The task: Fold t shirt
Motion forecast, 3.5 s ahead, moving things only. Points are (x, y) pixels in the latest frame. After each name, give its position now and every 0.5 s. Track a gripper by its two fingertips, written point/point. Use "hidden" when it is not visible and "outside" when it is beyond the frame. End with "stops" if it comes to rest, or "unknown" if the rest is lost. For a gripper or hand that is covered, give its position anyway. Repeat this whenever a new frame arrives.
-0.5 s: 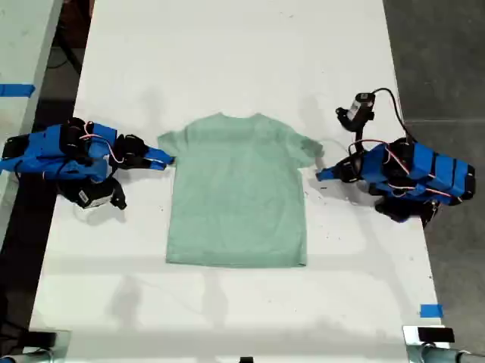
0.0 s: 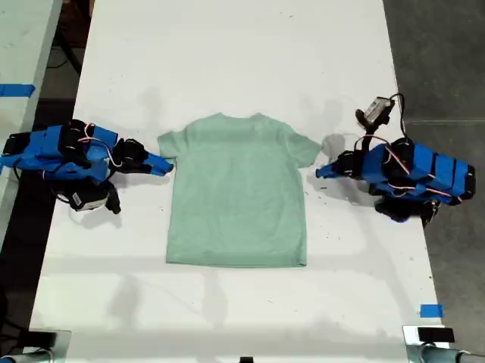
light green t-shirt: (238, 190) (238, 190) (238, 190) (238, 190) (246, 187) stops
robot's right gripper: (326, 177)/(322, 175) (328, 176)/(327, 175) (339, 155)/(321, 154) (329, 151)/(313, 151) (327, 136)/(326, 137) (269, 147)/(264, 148) (305, 124)/(292, 125) (329, 172)/(322, 170)

